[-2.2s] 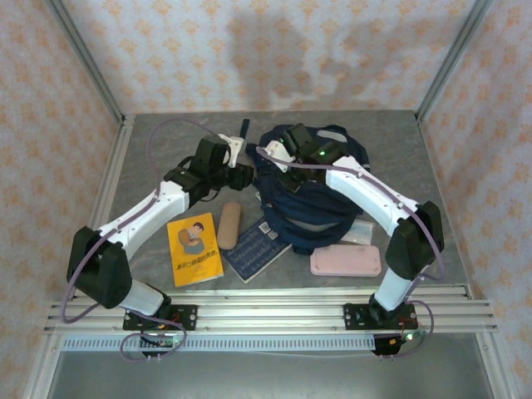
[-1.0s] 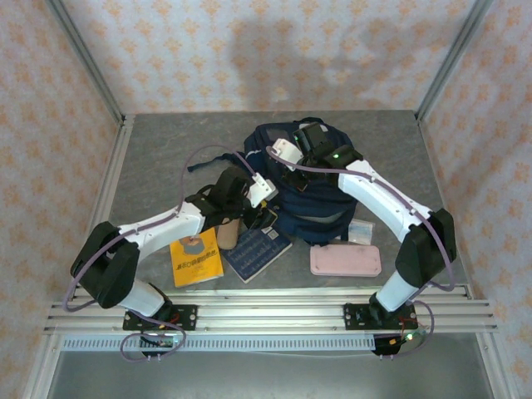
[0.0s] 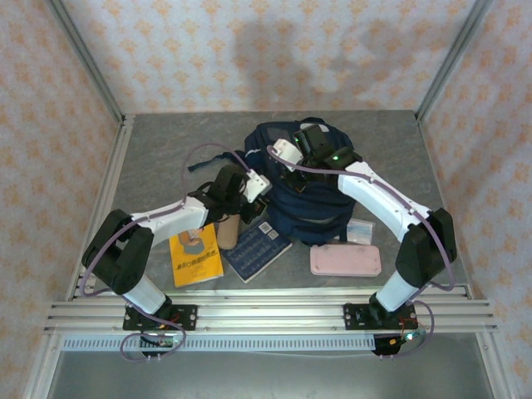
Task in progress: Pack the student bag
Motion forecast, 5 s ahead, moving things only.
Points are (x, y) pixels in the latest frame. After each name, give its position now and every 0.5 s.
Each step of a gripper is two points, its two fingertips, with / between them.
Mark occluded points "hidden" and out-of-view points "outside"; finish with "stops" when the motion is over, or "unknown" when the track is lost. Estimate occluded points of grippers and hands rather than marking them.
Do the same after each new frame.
navy backpack: (303, 180) (300, 181) (294, 179) (289, 175) (284, 172) (281, 170) (279, 170) (282, 168) (293, 160) (305, 152) (313, 162)
robot's left gripper: (264, 205)/(264, 205) (251, 183)/(252, 183) (229, 166)/(237, 166) (221, 176)/(237, 169) (241, 172)/(249, 166) (246, 169)/(246, 168) (246, 169)/(246, 169) (246, 167)/(247, 167) (228, 154)/(240, 149) (209, 162)/(224, 158) (208, 200)/(234, 194)
robot's right gripper: (286, 174)/(286, 173) (284, 171)/(284, 171) (261, 148)/(261, 148) (256, 133)/(257, 133) (251, 133)/(252, 134) (264, 134)/(281, 136) (264, 165)/(280, 155) (268, 169)/(268, 169) (291, 136)/(291, 136) (318, 126)/(319, 126) (328, 152)/(328, 152)

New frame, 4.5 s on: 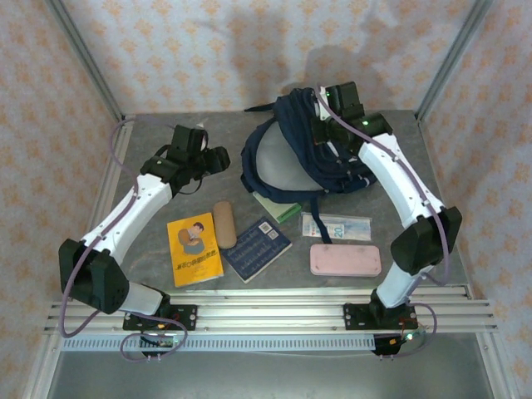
navy backpack: (305, 152) (313, 162) (319, 171) (319, 171) (320, 174) (324, 172) (321, 171) (323, 169) (331, 165) stops
tan glasses case: (224, 224) (224, 224) (225, 224) (225, 224) (224, 219) (232, 185) (275, 179) hidden hidden hidden hidden
robot's left gripper: (210, 162)/(224, 157) (207, 199)/(234, 194) (209, 217)/(234, 210) (216, 219)/(231, 215) (215, 212)/(227, 209) (222, 178)/(235, 173) (272, 169)/(284, 164) (319, 177)/(338, 165) (305, 164)/(328, 154) (274, 161)/(302, 155) (264, 155)/(293, 155)
robot's right gripper: (318, 126)/(318, 126) (328, 152)/(328, 152) (330, 152)/(330, 152) (331, 153)/(331, 153) (329, 155)/(329, 155) (333, 152)/(333, 152) (326, 151)/(326, 151) (321, 140)/(321, 140) (338, 132)/(338, 132) (346, 129)/(346, 129) (339, 127)/(340, 127)

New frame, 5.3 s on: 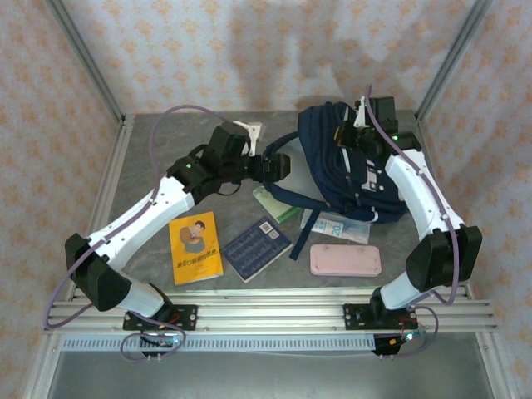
navy backpack: (338, 167) (351, 170) (359, 172) (361, 173) stops
light green notepad: (276, 202) (276, 202) (276, 202) (276, 203) (275, 203) (275, 204) (275, 203) (272, 200) (271, 193) (272, 188) (272, 184)
robot's left gripper: (259, 161)/(287, 163) (251, 192)/(280, 196) (254, 186)/(280, 187) (258, 174)/(279, 175) (260, 186)/(278, 186) (256, 192)/(275, 191) (256, 192)/(275, 191) (254, 190)/(269, 189) (252, 187)/(270, 185) (248, 191)/(266, 186) (240, 180)/(263, 170)
robot's right gripper: (340, 135)/(341, 135) (354, 138)/(354, 138) (351, 139)/(368, 145) (311, 195)/(323, 203) (294, 200)/(302, 209) (289, 206)/(297, 214) (285, 205)/(295, 215) (276, 195)/(284, 205) (277, 193)/(281, 197) (279, 187)/(282, 190) (281, 182)/(283, 184)

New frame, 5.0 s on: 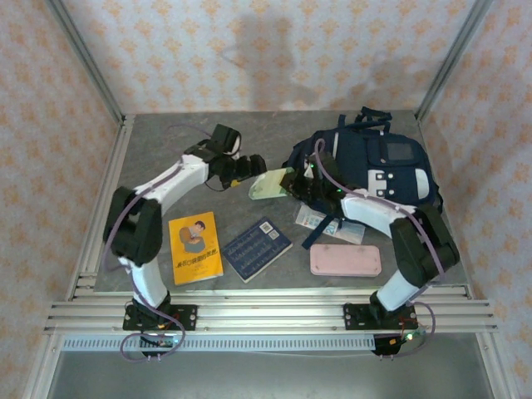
navy backpack: (363, 174) (363, 174) (363, 174) (363, 174) (363, 174) (363, 174) (363, 174) (363, 174) (363, 174) (363, 174) (344, 168)
light green notepad: (272, 184) (270, 178) (268, 173) (268, 172) (269, 173) (271, 175) (274, 179) (264, 183) (248, 188) (247, 189) (241, 183)
robot's left gripper: (240, 180)/(263, 171) (242, 180)/(263, 167) (249, 175)/(261, 163) (249, 170)/(256, 159) (252, 178)/(259, 164) (257, 177)/(261, 169) (258, 176)/(260, 173) (244, 178)/(246, 176) (231, 184)/(233, 183) (230, 185)/(232, 184) (224, 180)/(227, 178)
robot's right gripper: (281, 182)/(283, 184) (282, 163)/(284, 165) (281, 163)/(282, 165) (288, 171)/(289, 172) (288, 169)/(288, 170) (288, 176)/(289, 177) (293, 179)/(294, 180) (310, 155)/(325, 162) (321, 157)/(339, 161) (326, 159)/(327, 159) (333, 134)/(333, 134)

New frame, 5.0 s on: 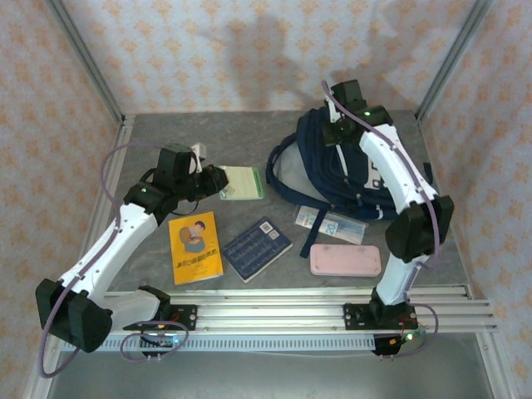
navy backpack: (344, 168) (331, 164) (317, 161) (309, 160) (306, 161) (303, 162) (305, 166) (308, 170) stops
robot's left gripper: (224, 179)/(227, 178) (239, 155)/(242, 153) (285, 148)/(288, 146) (317, 160)/(319, 159) (310, 171)/(328, 159) (271, 144)/(290, 131) (223, 145)/(245, 133) (204, 167)/(229, 157) (224, 212)/(252, 207) (232, 230)/(257, 225) (235, 233)/(260, 228)
robot's right gripper: (333, 133)/(333, 133) (321, 132)/(322, 132) (319, 124)/(319, 124) (310, 128)/(310, 128) (301, 130)/(301, 130) (305, 129)/(305, 129) (294, 136)/(294, 136) (289, 137)/(303, 137) (291, 178)/(306, 178) (277, 241)/(289, 244) (276, 250)/(285, 255)

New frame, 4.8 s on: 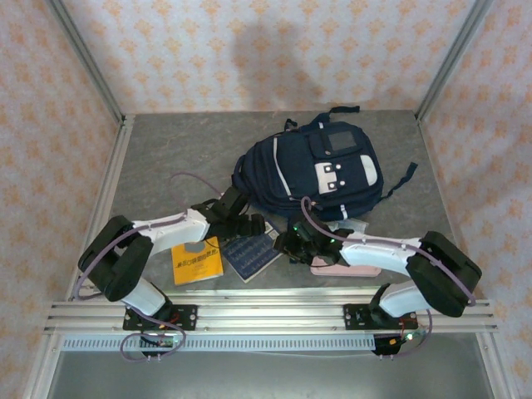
dark blue book: (256, 249) (253, 247) (253, 246) (255, 247) (261, 252) (266, 255) (265, 255) (265, 255) (265, 255) (268, 257) (271, 259)
robot's left gripper: (235, 232)/(260, 227) (236, 233)/(259, 228) (236, 234)/(259, 228) (237, 234)/(260, 228) (245, 238)/(266, 231) (251, 243)/(269, 235) (260, 242)/(274, 235) (243, 244)/(263, 240) (246, 244)/(265, 240) (250, 244)/(269, 238) (251, 252)/(267, 244)
robot's right gripper: (277, 246)/(286, 251) (273, 245)/(281, 250) (280, 224)/(288, 229) (283, 236)/(294, 241) (281, 242)/(290, 247) (285, 243)/(291, 247) (286, 243)/(291, 247) stops

